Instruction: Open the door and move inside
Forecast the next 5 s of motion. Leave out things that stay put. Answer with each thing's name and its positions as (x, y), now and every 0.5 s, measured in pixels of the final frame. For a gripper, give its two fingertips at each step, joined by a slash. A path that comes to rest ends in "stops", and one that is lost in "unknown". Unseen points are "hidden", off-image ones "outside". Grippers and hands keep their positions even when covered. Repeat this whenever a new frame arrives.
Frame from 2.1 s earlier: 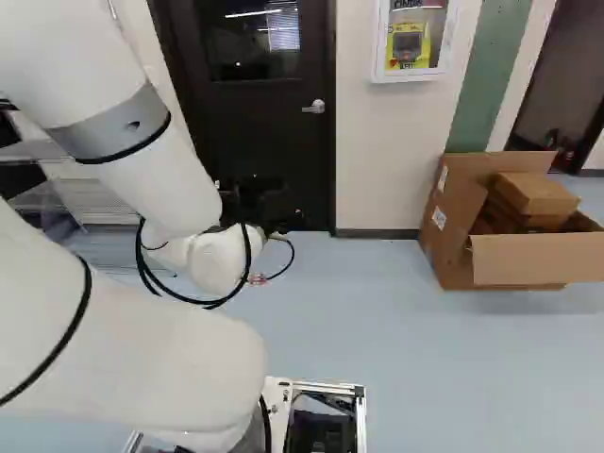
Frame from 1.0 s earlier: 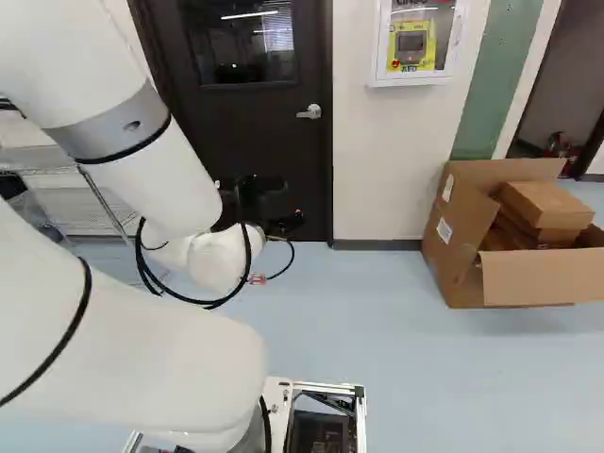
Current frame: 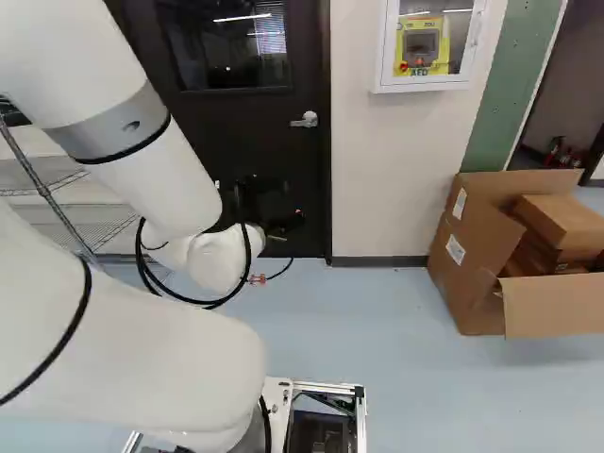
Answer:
dark door with window and lever handle: (237, 123) (233, 127) (231, 132) (231, 138) (229, 141) (226, 144) stops
black robot gripper: (300, 215)/(295, 213) (300, 215)/(295, 213) (300, 215)/(295, 213) (300, 214)/(296, 213) (301, 211)/(296, 209) (301, 208)/(297, 206) (302, 202)/(298, 200) (304, 185)/(299, 183) (303, 172)/(299, 170) (303, 159)/(298, 157) (303, 146)/(298, 144)

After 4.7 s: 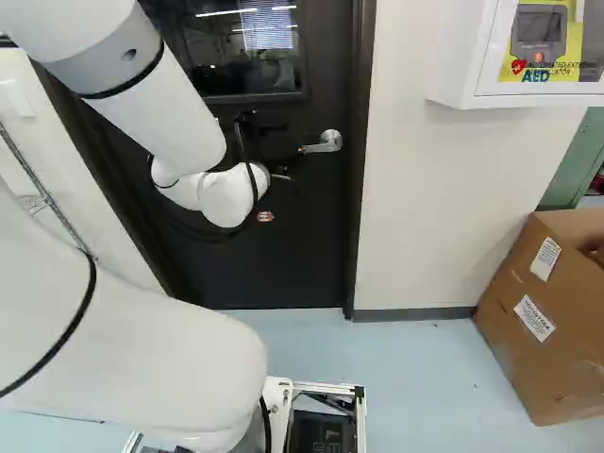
black robot gripper: (302, 154)/(297, 152) (303, 141)/(298, 139) (306, 137)/(301, 135) (308, 137)/(304, 135) (309, 145)/(305, 143) (310, 156)/(306, 154) (311, 166)/(306, 164) (311, 171)/(306, 169) (311, 168)/(306, 166) (310, 157)/(305, 156) (310, 146)/(305, 145)

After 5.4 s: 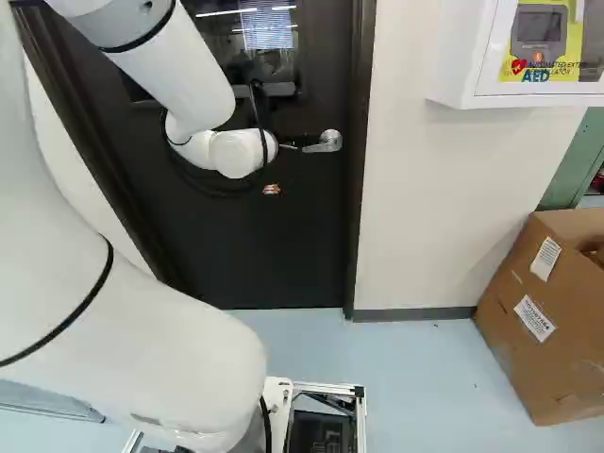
black robot gripper: (310, 138)/(305, 136) (317, 127)/(312, 126) (319, 134)/(314, 132) (321, 140)/(316, 138) (322, 149)/(317, 148) (322, 159)/(318, 157) (323, 168)/(319, 166) (324, 173)/(320, 171) (326, 173)/(321, 172) (327, 171)/(322, 169) (327, 166)/(322, 164)

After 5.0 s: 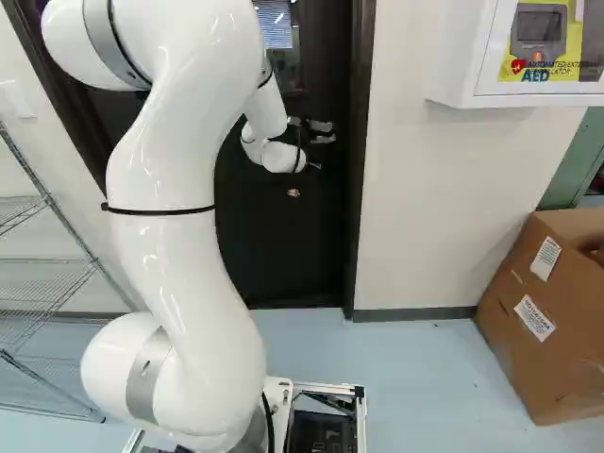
dark door with window and lever handle: (223, 143) (222, 141) (220, 139) (218, 137) (216, 136) (214, 136) stops
black robot gripper: (327, 166)/(322, 164) (327, 162)/(322, 160) (323, 159)/(319, 157) (317, 155)/(313, 153) (308, 152)/(303, 150) (299, 149)/(294, 147) (293, 148)/(288, 146) (291, 149)/(287, 147) (291, 151)/(286, 149) stops

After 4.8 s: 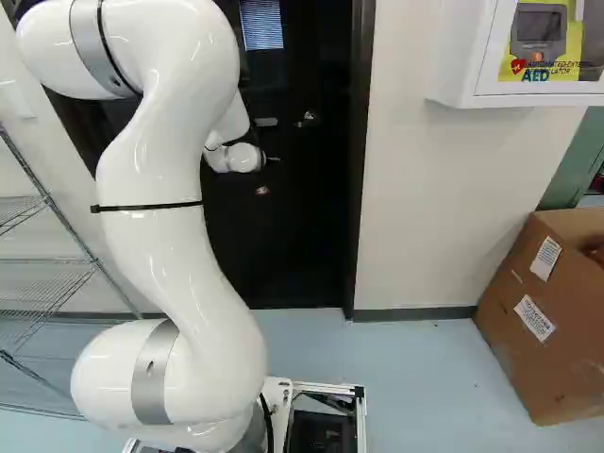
black robot gripper: (291, 154)/(286, 152) (291, 157)/(286, 155) (291, 161)/(287, 159) (291, 164)/(286, 163) (292, 170)/(288, 168) stops

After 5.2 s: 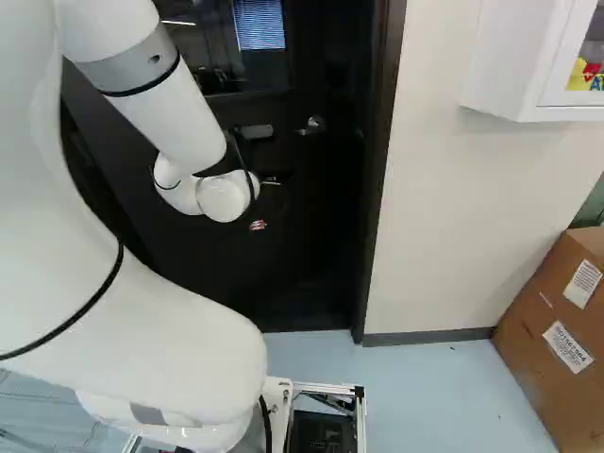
dark door with window and lever handle: (205, 143) (199, 152) (193, 160) (192, 161) (192, 161) (187, 159) (180, 156) (172, 153) (161, 151) (151, 149) (143, 147)
black robot gripper: (293, 175)/(288, 173) (293, 175)/(288, 173) (293, 175)/(288, 173) (293, 175)/(288, 173) (291, 175)/(286, 173) (282, 172)/(278, 170) (270, 168)/(265, 166) (258, 164)/(253, 163) (247, 161)/(243, 159) (238, 158)/(234, 156) (232, 157)/(227, 155)

